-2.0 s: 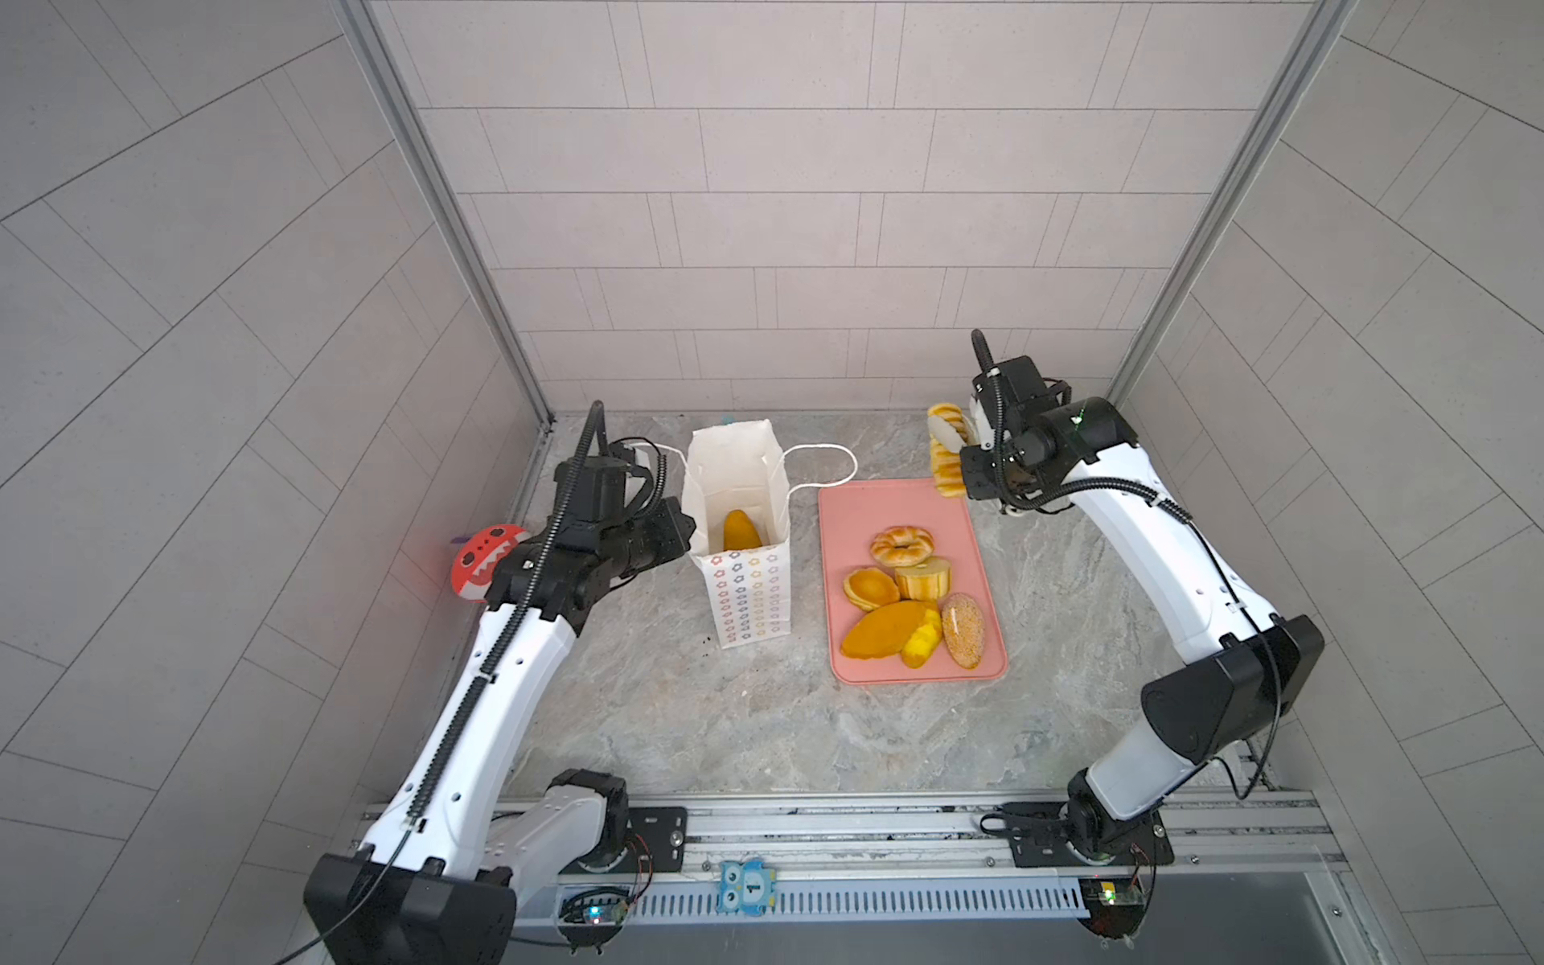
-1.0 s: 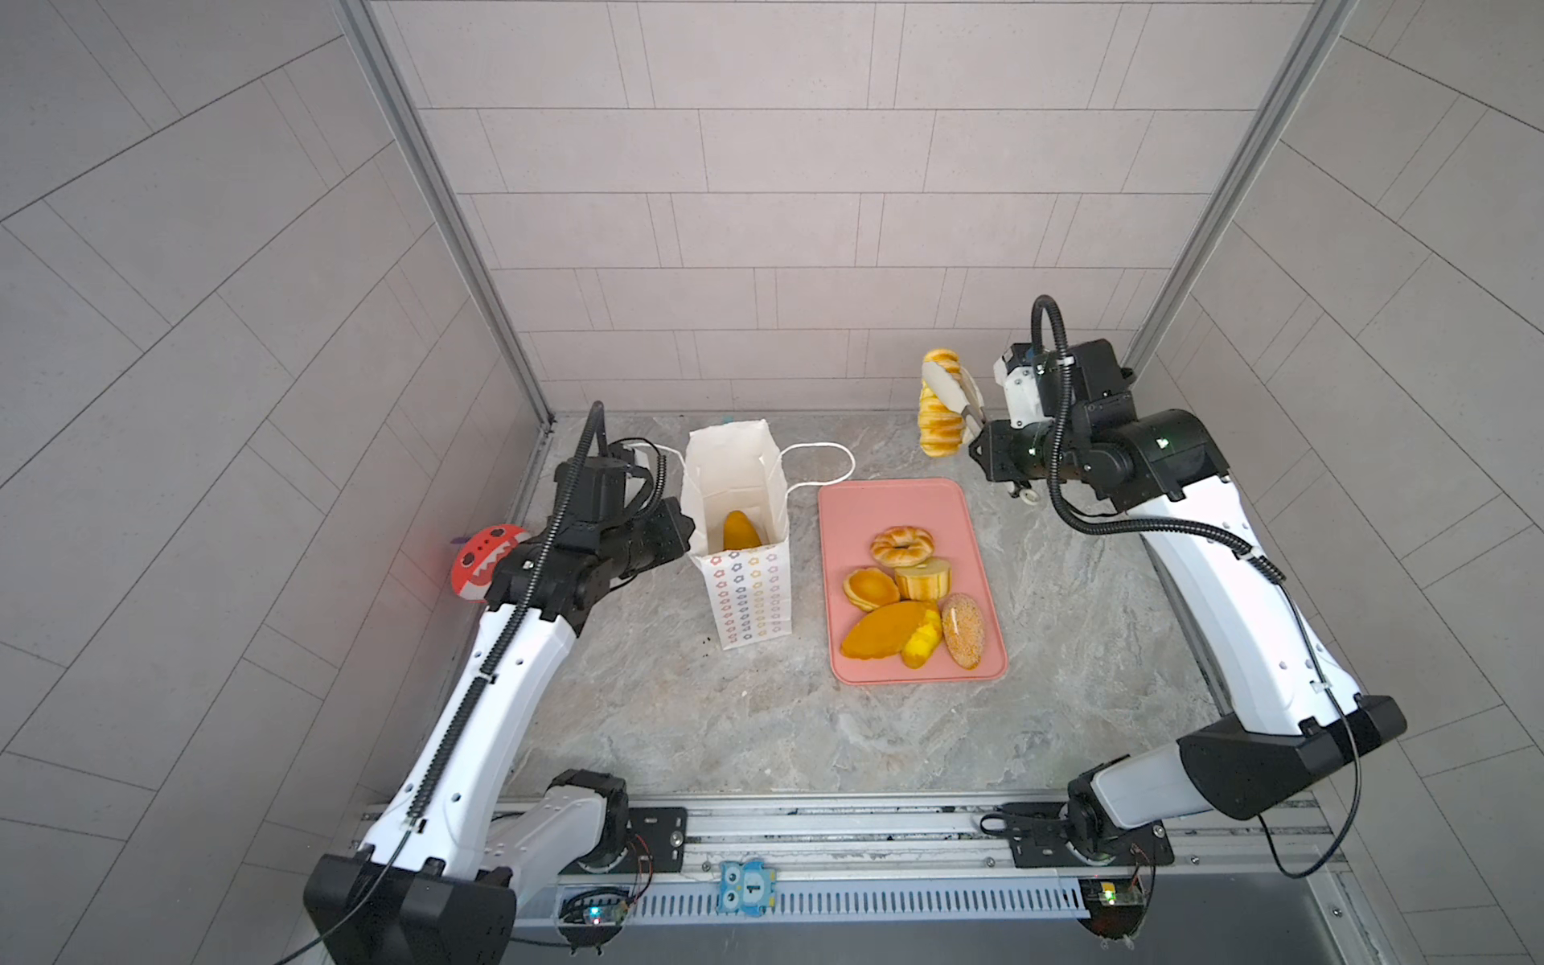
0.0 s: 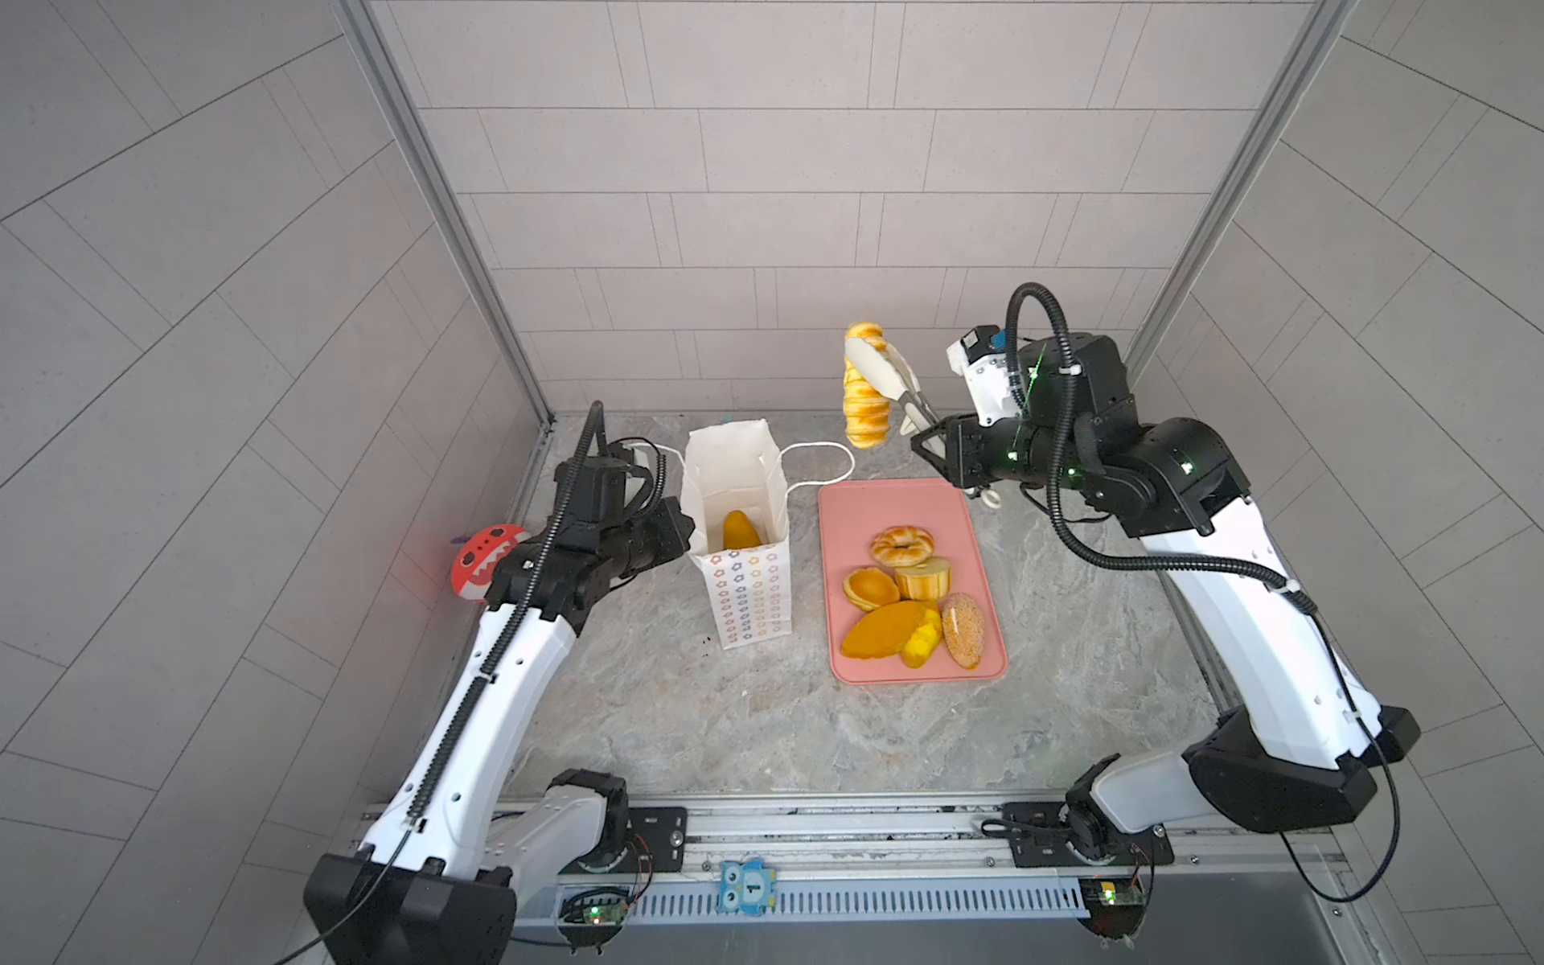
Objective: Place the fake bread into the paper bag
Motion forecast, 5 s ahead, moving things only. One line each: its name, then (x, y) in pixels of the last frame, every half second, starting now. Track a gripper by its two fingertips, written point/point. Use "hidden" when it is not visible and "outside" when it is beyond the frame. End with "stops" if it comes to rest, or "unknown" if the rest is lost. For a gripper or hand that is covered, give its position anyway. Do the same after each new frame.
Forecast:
striped long bread: (866, 386) (792, 401) (761, 424) (736, 446) (736, 469) (736, 492) (734, 494) (731, 524) hidden hidden hidden
right gripper: (849, 340)/(881, 340) (767, 358)/(801, 353) (732, 386)/(766, 379) (704, 413)/(738, 405) (704, 438)/(737, 427) (704, 463)/(736, 449) (700, 467)/(736, 449) (698, 468)/(742, 442) (703, 450)/(749, 430) (733, 415)/(779, 392) (812, 421)/(856, 399)

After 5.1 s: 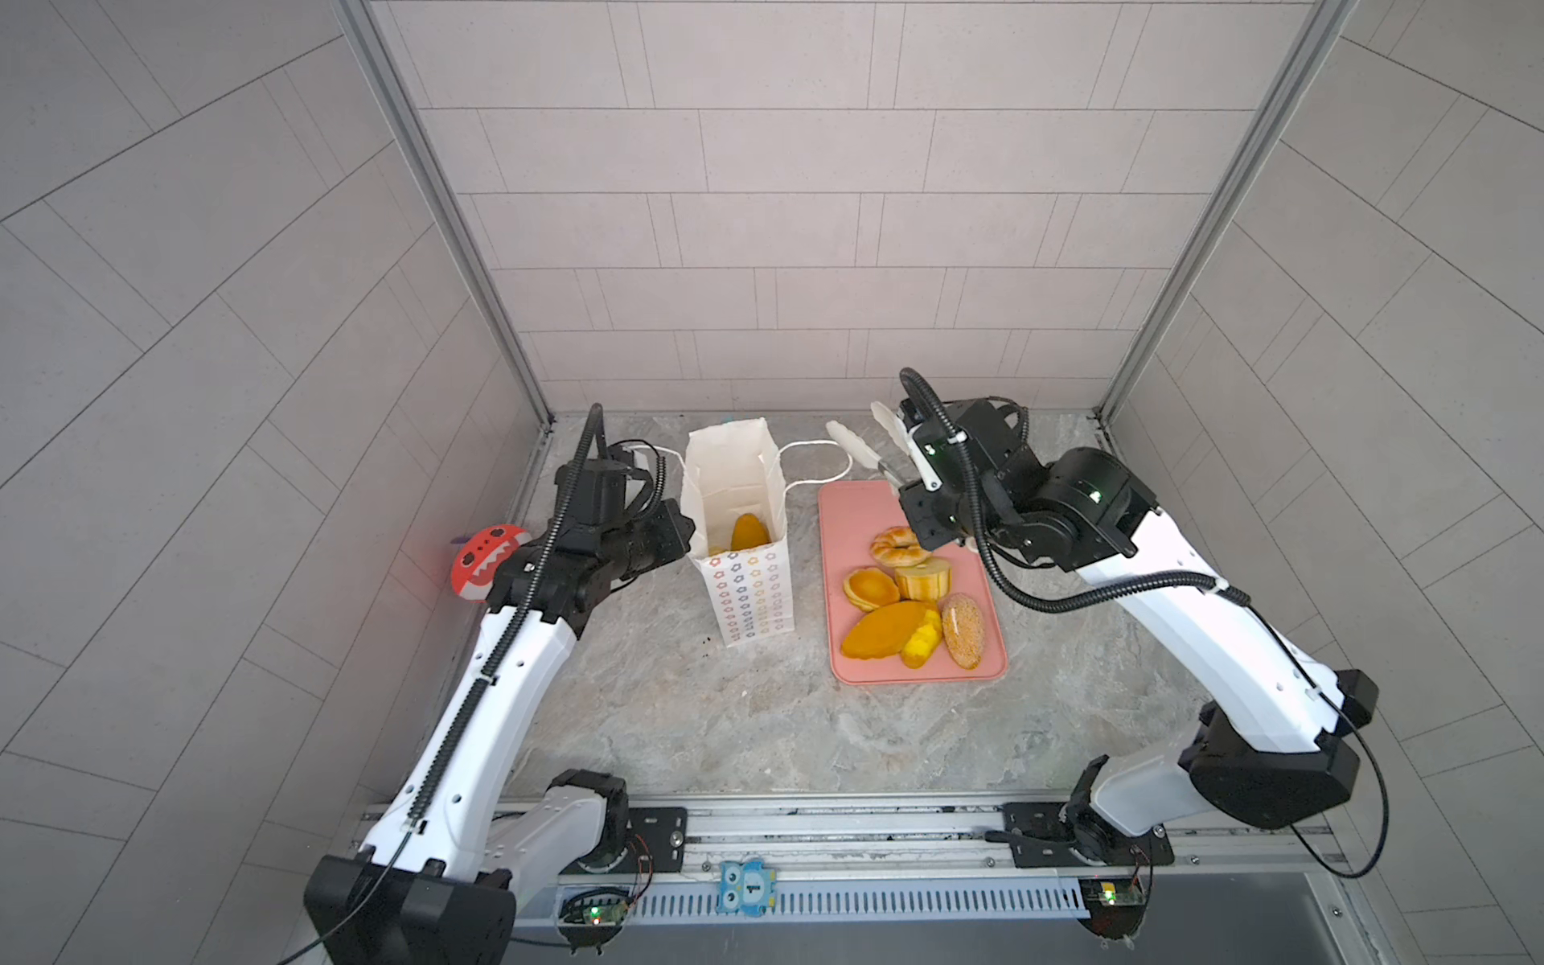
right gripper: (830, 425)/(873, 403) (890, 482)/(934, 469) (915, 519)/(959, 506) (925, 541)/(967, 530) (934, 562)/(975, 552) (941, 595)/(982, 583) (943, 616)/(984, 602) (943, 630)/(982, 610) (939, 629)/(975, 613) (945, 622)/(977, 610) (954, 606)/(987, 598)

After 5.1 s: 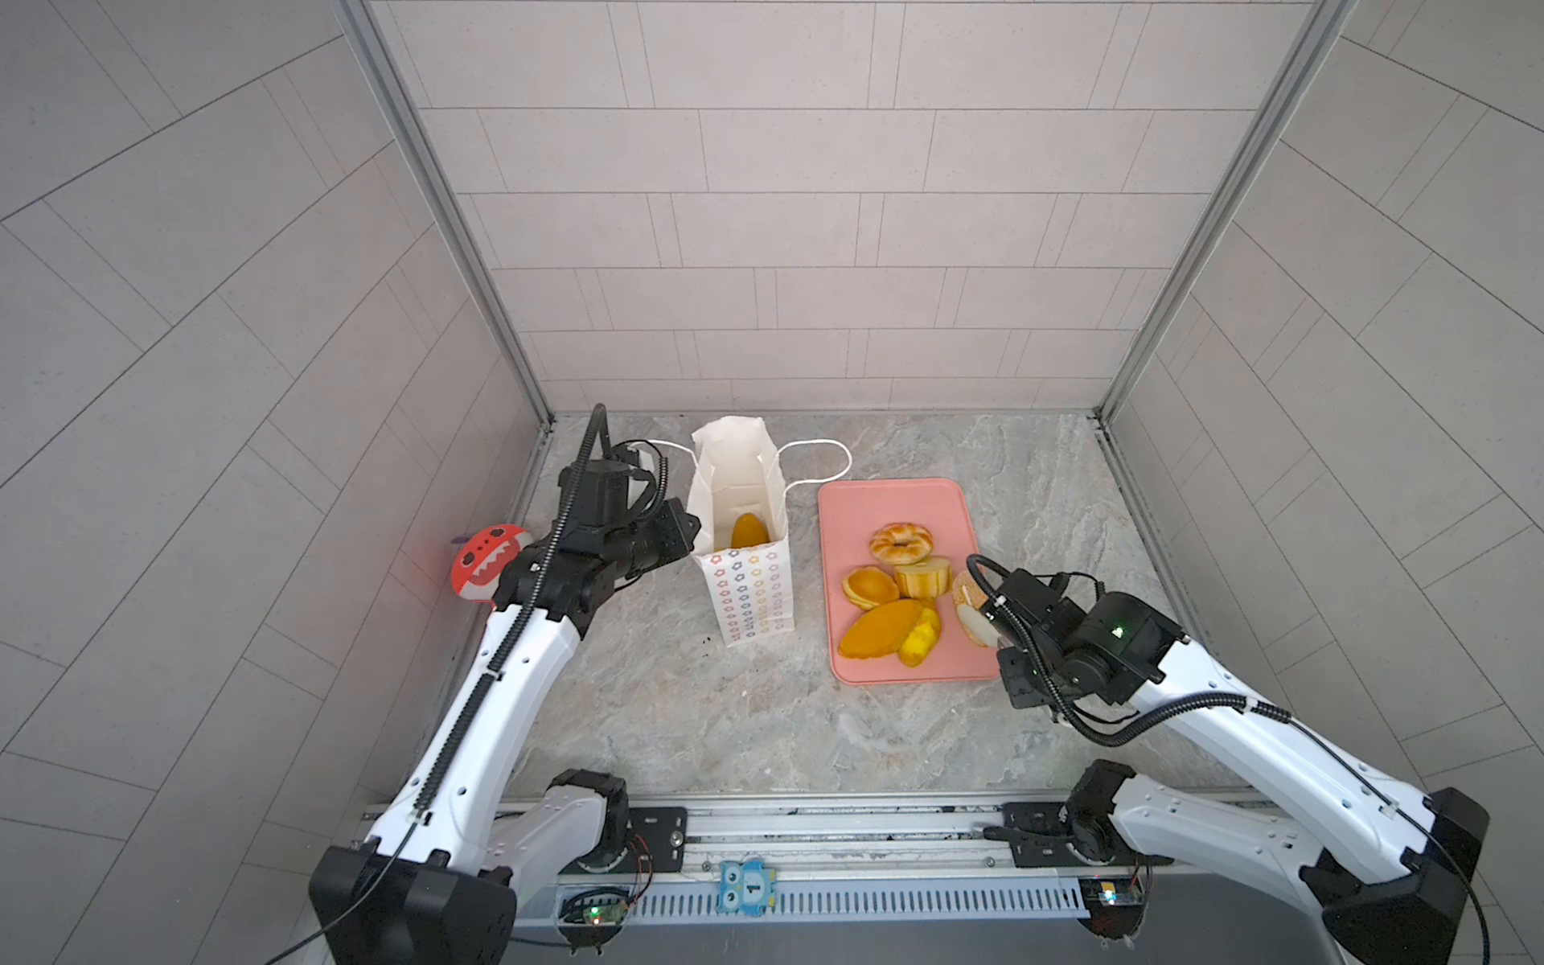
pale oval bread roll: (975, 606) (987, 572) (992, 526) (984, 473) (977, 434) (959, 413) (913, 403) (853, 406) (792, 413) (762, 435) (758, 454)
right gripper: (955, 603)/(989, 596) (965, 574)/(1001, 565) (972, 528)/(1011, 519) (967, 475)/(1006, 468) (960, 436)/(1001, 429) (941, 413)/(981, 408) (899, 403)/(937, 398) (839, 408)/(877, 400) (777, 418)/(816, 404) (746, 440)/(785, 425) (736, 457)/(776, 439)

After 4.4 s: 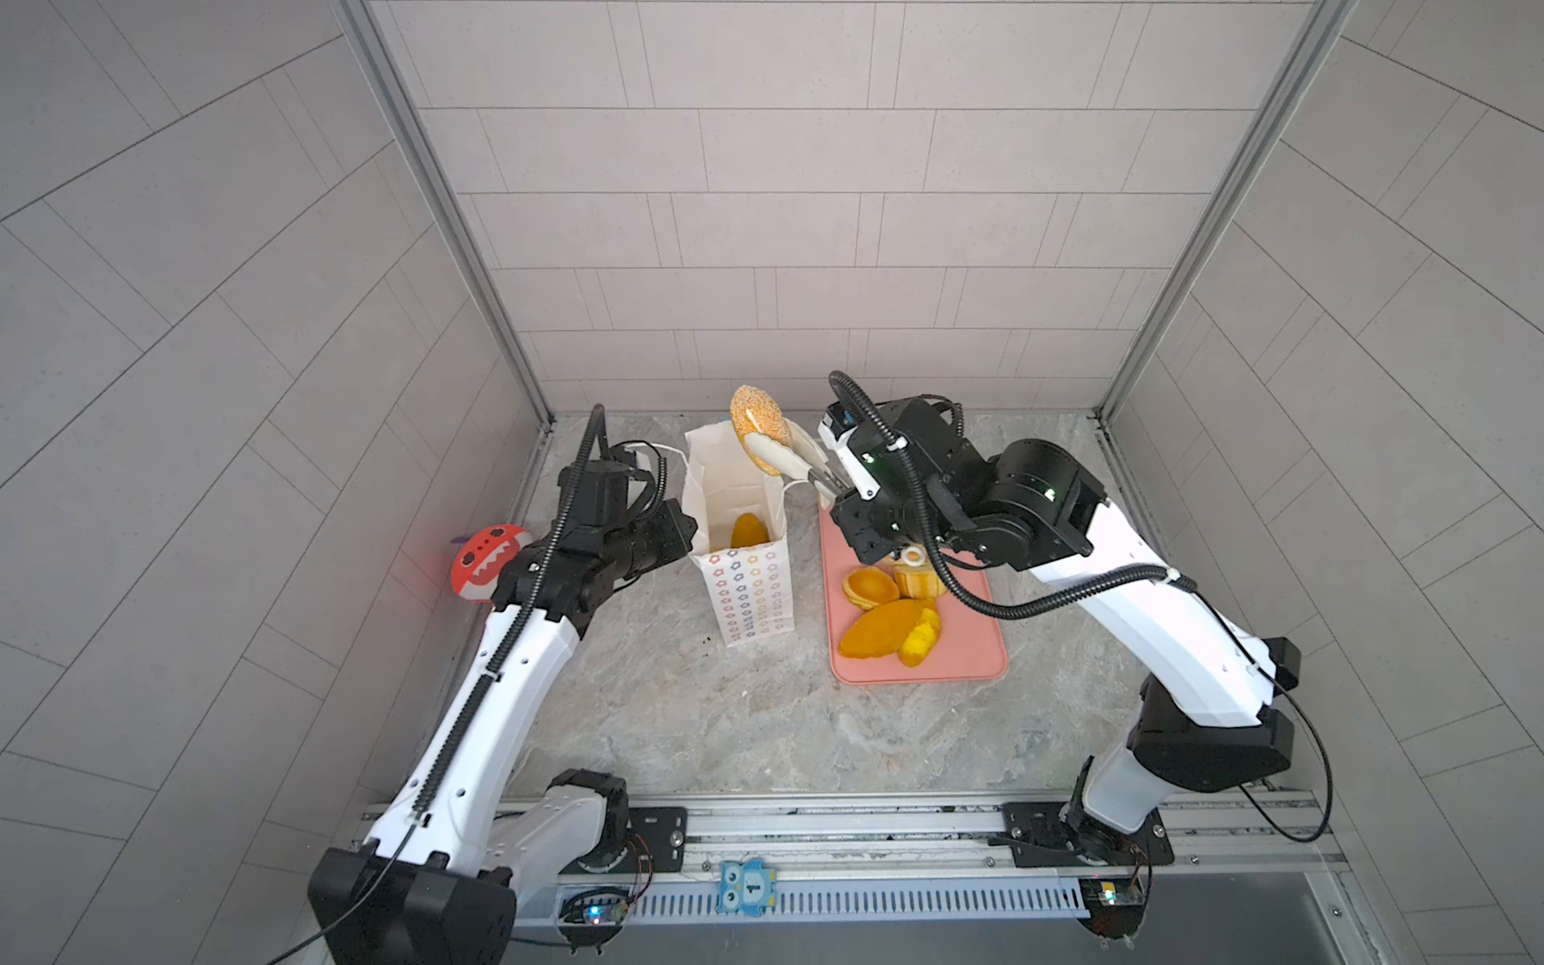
pale oval bread roll: (762, 432) (758, 450) (754, 468) (757, 545) hidden hidden hidden hidden hidden hidden hidden
right gripper: (748, 437)/(787, 422) (738, 454)/(777, 436) (728, 471)/(768, 450) (721, 478)/(767, 451) (729, 449)/(772, 427) (779, 400)/(825, 379) (866, 405)/(912, 388) (912, 487)/(953, 475) (910, 539)/(955, 530) (902, 565)/(951, 555) (895, 569)/(943, 557)

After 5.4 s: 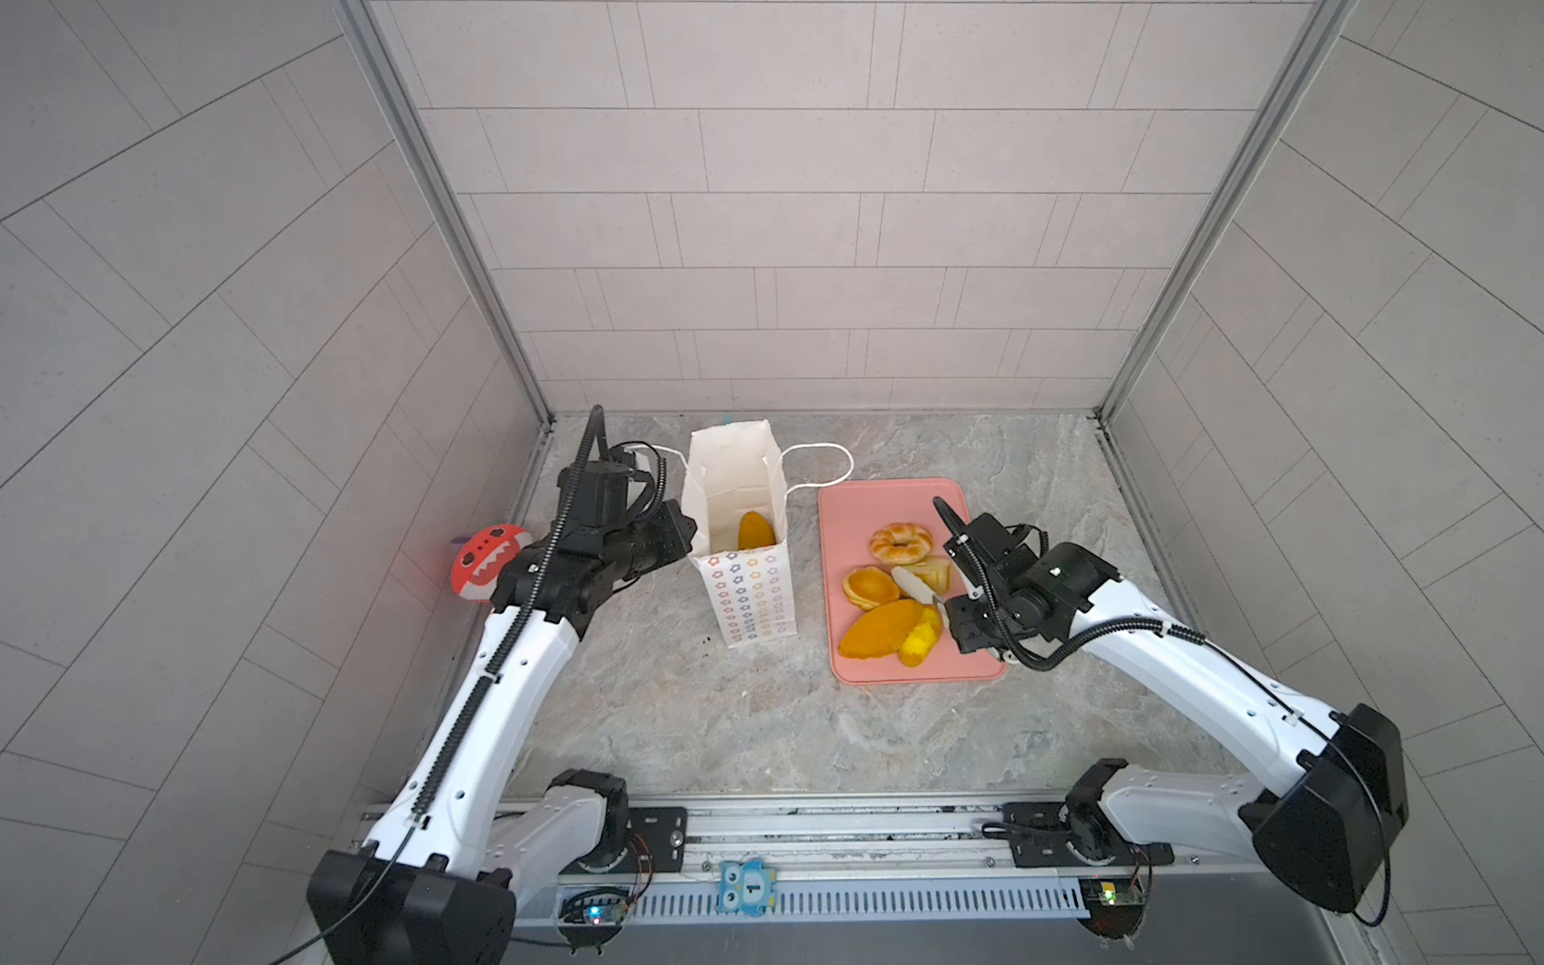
thick yellow bread slice: (924, 579) (924, 579) (931, 577) (940, 573) (945, 561) (950, 535) (953, 508) (955, 487) (949, 455) (944, 415) (929, 400)
right gripper: (893, 569)/(938, 557) (898, 574)/(934, 560) (907, 571)/(941, 558) (918, 565)/(951, 555) (923, 556)/(959, 544) (928, 530)/(966, 520) (932, 503)/(973, 494) (934, 482)/(975, 475) (929, 450)/(971, 443) (923, 411)/(966, 401) (909, 393)/(955, 385)

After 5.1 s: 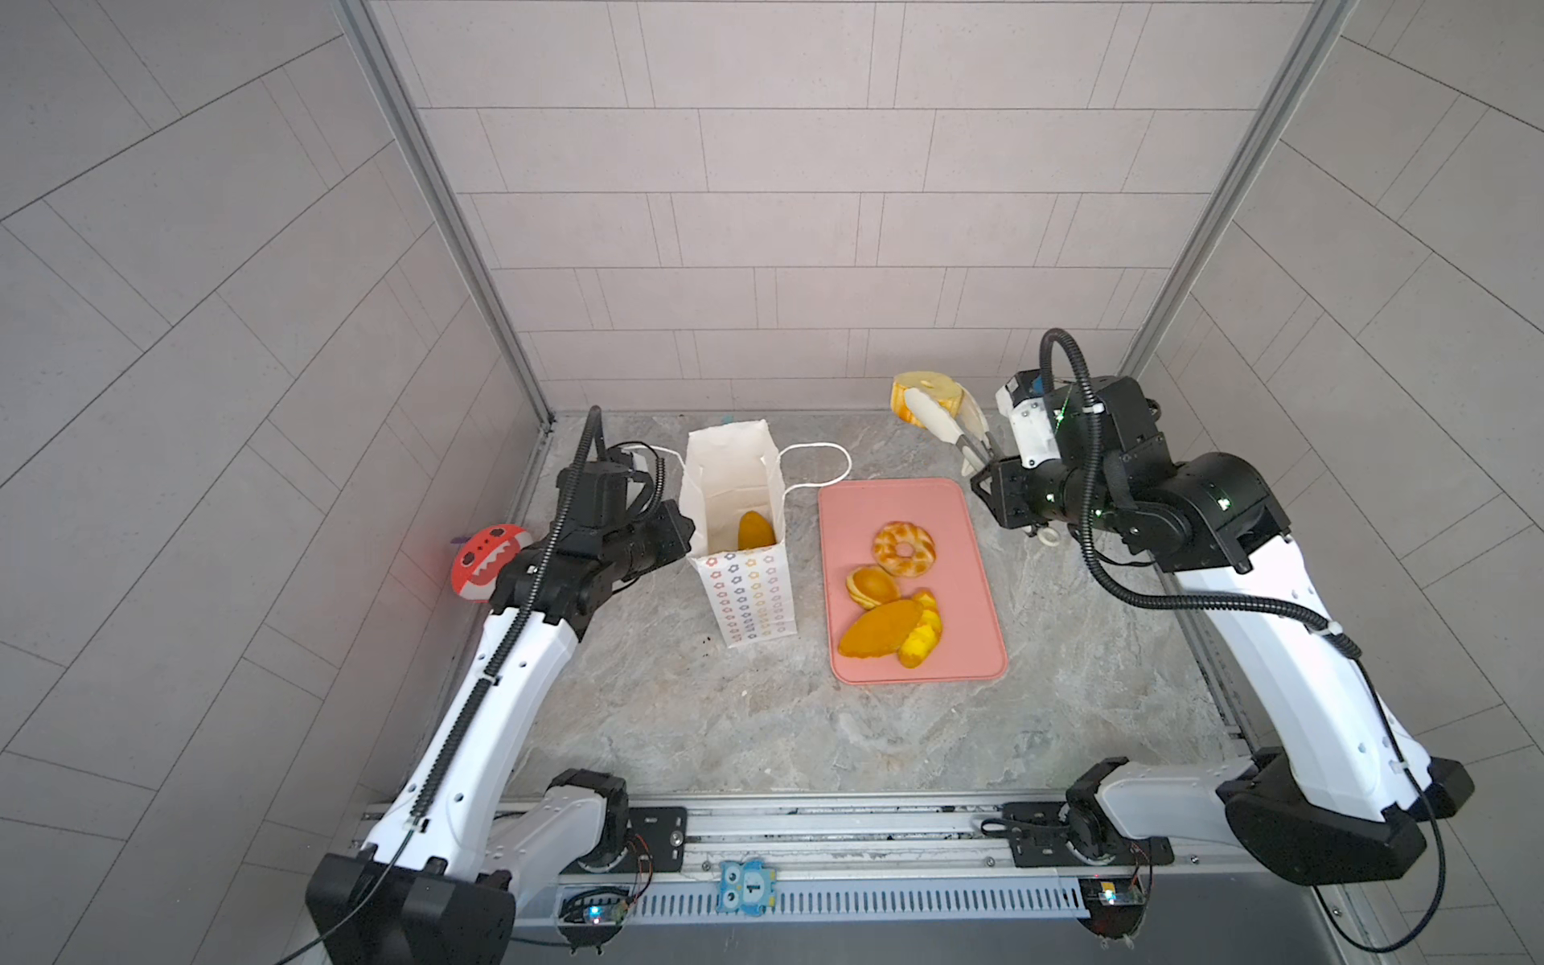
thick yellow bread slice: (926, 398) (905, 391) (866, 388) (818, 398) (772, 413) (752, 431) (741, 448) (744, 451) (747, 449) (738, 487) (731, 516)
right gripper: (907, 391)/(953, 384) (888, 384)/(931, 376) (847, 384)/(893, 376) (799, 396)/(844, 384) (753, 413)/(799, 396) (733, 431)/(777, 414) (720, 448)/(765, 428) (721, 455)/(771, 431) (721, 458)/(776, 430) (726, 453)/(780, 421) (729, 449)/(782, 415)

